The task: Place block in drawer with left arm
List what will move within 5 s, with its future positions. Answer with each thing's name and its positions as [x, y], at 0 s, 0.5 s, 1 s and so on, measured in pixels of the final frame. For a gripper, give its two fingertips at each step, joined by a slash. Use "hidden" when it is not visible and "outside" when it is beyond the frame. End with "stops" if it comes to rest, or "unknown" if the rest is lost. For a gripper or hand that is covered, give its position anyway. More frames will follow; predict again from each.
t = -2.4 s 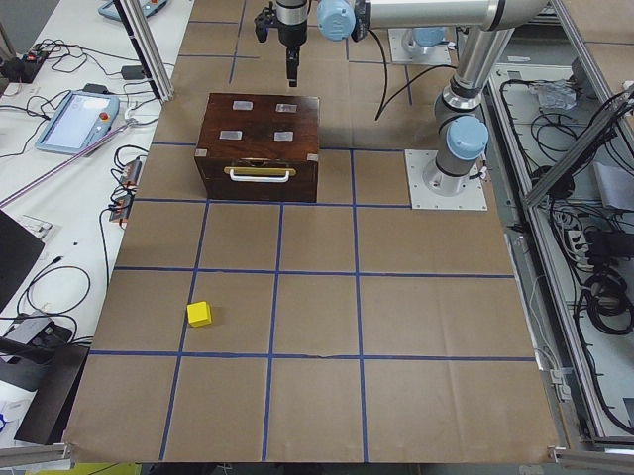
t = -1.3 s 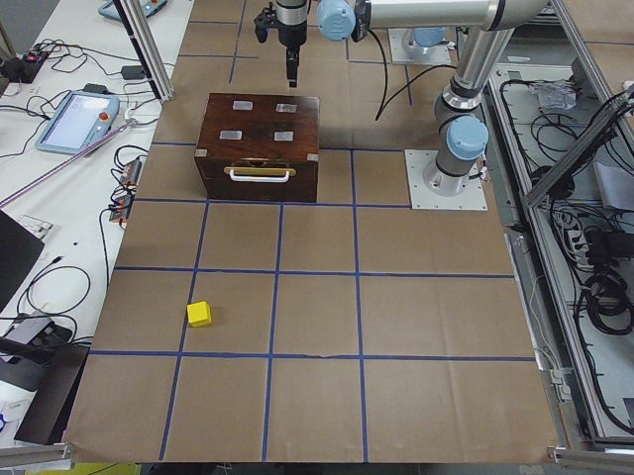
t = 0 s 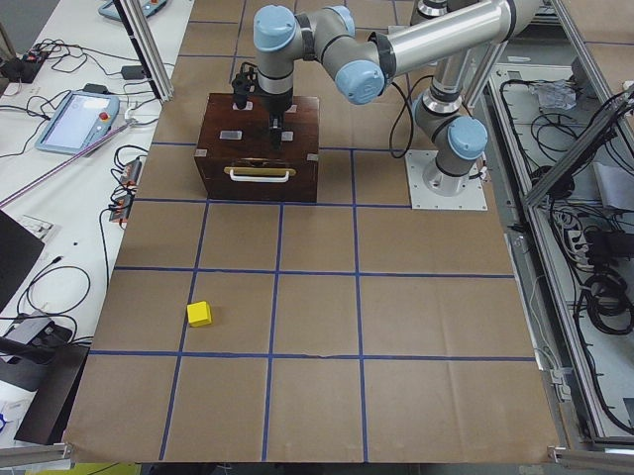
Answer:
robot's left gripper: [277, 141]/[279, 116] [267, 171]/[269, 141] [260, 184]/[261, 152] [258, 188]/[258, 156] [255, 191]/[257, 160] [253, 196]/[254, 167] [252, 202]/[254, 172] [252, 204]/[254, 175] stops

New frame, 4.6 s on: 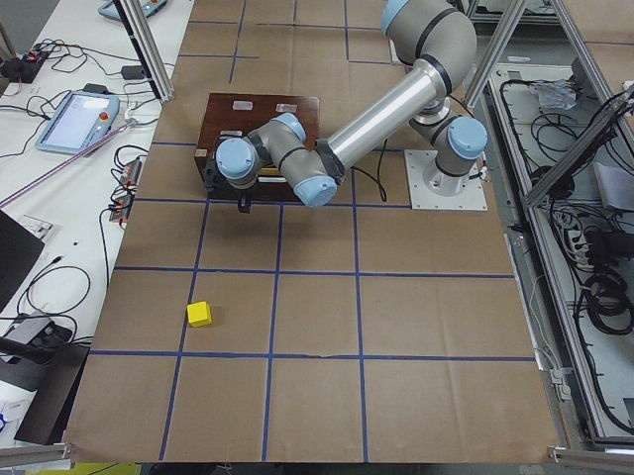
wooden drawer with white handle: [258, 166] [258, 166] [258, 166] [258, 169] [258, 172] [257, 175] [257, 178] [257, 181] [256, 184] [256, 188] [256, 191]
robot's left gripper: [248, 203]/[251, 175] [249, 205]/[251, 177] [249, 207]/[251, 178] [248, 209]/[250, 181] [249, 217]/[251, 188] [249, 223]/[252, 194] [251, 229]/[253, 200] [252, 235]/[254, 205] [251, 238]/[253, 208] [252, 244]/[253, 214] [254, 251]/[256, 221]

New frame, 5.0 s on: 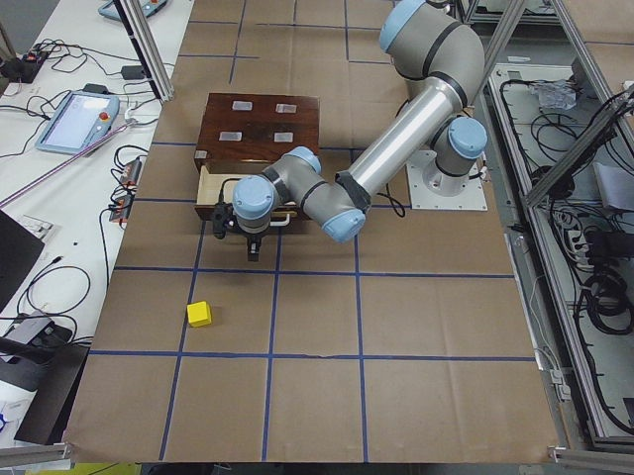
robot's left gripper: [254, 251]/[256, 222] [255, 257]/[257, 226] [250, 260]/[252, 229] [245, 257]/[247, 225] [228, 276]/[231, 242] [200, 306]/[205, 270] [191, 321]/[196, 286] [191, 320]/[194, 287] [194, 324]/[195, 293] [197, 325]/[198, 297] [196, 320]/[196, 302]

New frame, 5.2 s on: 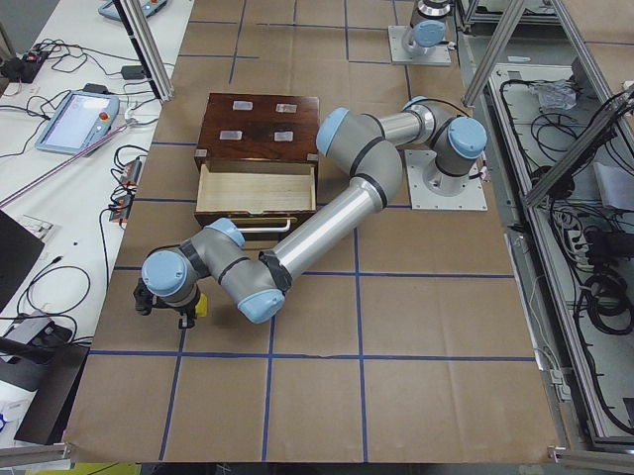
yellow block: [196, 306] [218, 272] [241, 237] [247, 206] [250, 178] [249, 179] [249, 182] [250, 187] [251, 191] stops
robot's left gripper: [194, 315]/[194, 296] [205, 284]/[206, 263] [237, 246]/[237, 227] [248, 208]/[248, 191] [246, 189]/[246, 173] [246, 190]/[246, 174] [245, 190]/[245, 167] [246, 179]/[247, 152] [262, 150]/[258, 123] [276, 105]/[269, 81] [293, 89]/[289, 67]

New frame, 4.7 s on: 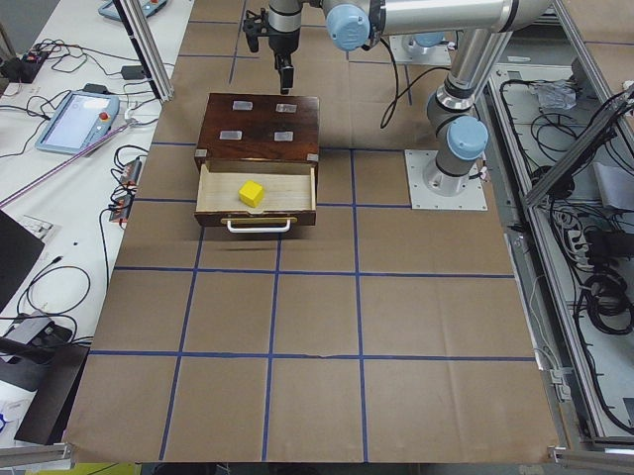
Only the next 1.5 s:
robot's left gripper: [284, 95]/[279, 72] [299, 87]/[295, 66] [299, 88]/[300, 69] [299, 87]/[304, 68]

